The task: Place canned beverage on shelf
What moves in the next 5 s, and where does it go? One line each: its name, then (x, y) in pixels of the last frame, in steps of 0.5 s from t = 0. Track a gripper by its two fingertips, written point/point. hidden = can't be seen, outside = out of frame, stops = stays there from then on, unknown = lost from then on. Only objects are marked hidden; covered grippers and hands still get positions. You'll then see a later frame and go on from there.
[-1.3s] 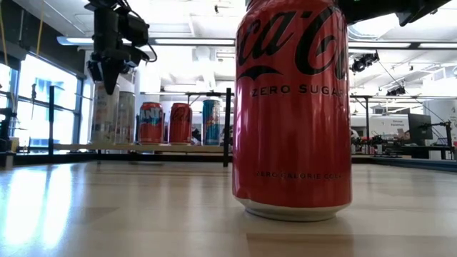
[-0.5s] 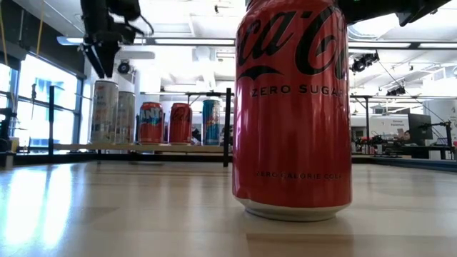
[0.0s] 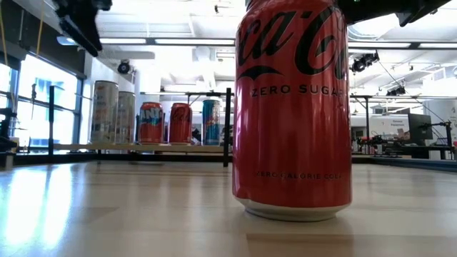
orange Fanta can: hidden hidden hidden hidden hidden hidden hidden hidden (72, 109) (123, 105) (139, 115)
robot's left gripper: (98, 56)/(102, 52) (111, 81)/(110, 81) (49, 65)/(49, 65) outside outside outside outside outside (56, 75)/(33, 72) (119, 83)/(112, 81) (140, 94)/(136, 93)
robot's right gripper: (259, 46)/(259, 46) (258, 54)/(258, 54) (257, 59)/(257, 59) (257, 60)/(257, 60) (257, 59)/(257, 59) (257, 58)/(257, 58) (257, 58)/(257, 58) (257, 58)/(257, 58) (257, 60)/(257, 60) (259, 67)/(259, 67) (260, 71)/(260, 71)

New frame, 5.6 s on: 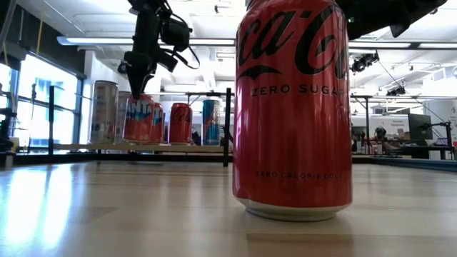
robot's left gripper: (138, 98)/(135, 98) (138, 99)/(136, 99) (140, 101)/(138, 99) (134, 97)/(131, 99) (139, 90)/(139, 93) (145, 88)/(145, 90) (137, 90)/(137, 90) (137, 98)/(137, 98) (135, 99)/(135, 99) (135, 91)/(135, 91) (162, 56)/(162, 56)

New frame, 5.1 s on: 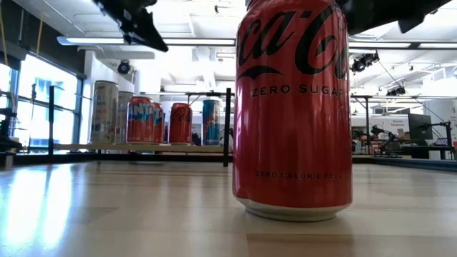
red Coca-Cola Zero can: (292, 106) (292, 106) (292, 106) (284, 106) (276, 107) (223, 93) (180, 68) (172, 87) (170, 114) (172, 120) (174, 120)
robot's left gripper: (167, 52)/(167, 52) (166, 29)/(166, 29) (162, 30)/(162, 30) (161, 36)/(161, 36) (161, 37)/(161, 37) (163, 41)/(163, 41) (145, 31)/(145, 31) (127, 15)/(127, 15) (126, 18)/(126, 18) stops
robot's right gripper: (265, 64)/(265, 64) (294, 36)/(282, 51) (286, 9)/(247, 55) (284, 68)/(252, 84) (277, 91)/(246, 102) (205, 74)/(213, 76) (168, 46)/(184, 53) (160, 92)/(174, 94) (160, 116)/(173, 114) (163, 118)/(177, 116) (162, 118)/(177, 115)

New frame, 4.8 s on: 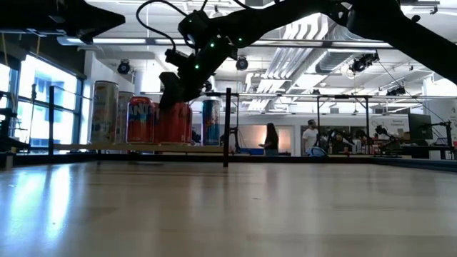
robot's left gripper: (126, 19)/(126, 19) (126, 20)/(126, 20) (126, 20)/(126, 20) (126, 24)/(126, 24) (126, 28)/(126, 28) stops
robot's right gripper: (162, 118)/(177, 115) (164, 117)/(179, 113) (163, 113)/(177, 107) (174, 94)/(184, 89) (218, 83)/(219, 82) (386, 64)/(386, 64) outside outside stops

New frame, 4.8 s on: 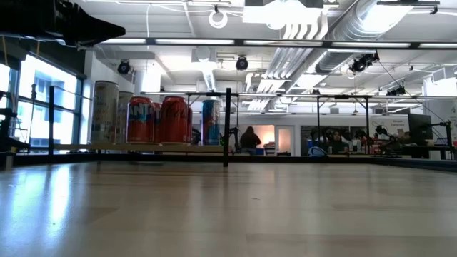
blue and silver Red Bull can: hidden hidden hidden hidden hidden hidden (451, 143) (439, 76) (426, 65) (413, 86) (413, 117)

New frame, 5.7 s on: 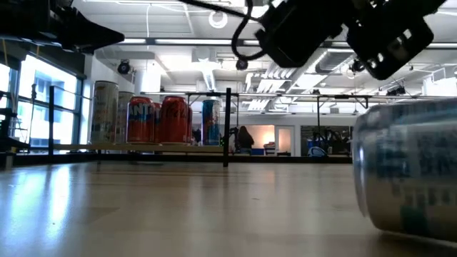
blue and silver Red Bull can: (425, 170) (401, 169) (377, 168) (362, 171) (380, 169) (368, 161) (343, 159) (277, 158) (223, 157) (214, 157) (206, 156)
robot's left gripper: (125, 37)/(125, 37) (121, 41)/(121, 41) (129, 48)/(129, 48) (131, 55)/(131, 55) (135, 55)/(135, 55) (150, 55)/(150, 55) (182, 74)/(182, 74) (184, 83)/(184, 83) (178, 130)/(178, 130) (177, 162)/(177, 162) (181, 156)/(181, 156)
robot's right gripper: outside/(435, 51) outside (344, 191)/(344, 191) (357, 106)/(357, 106) (351, 180)/(351, 180) (333, 120)/(333, 120) (375, 168)/(375, 168) (339, 131)/(339, 130) (261, 135)/(257, 123) (223, 167)/(211, 145) (200, 173)/(186, 148)

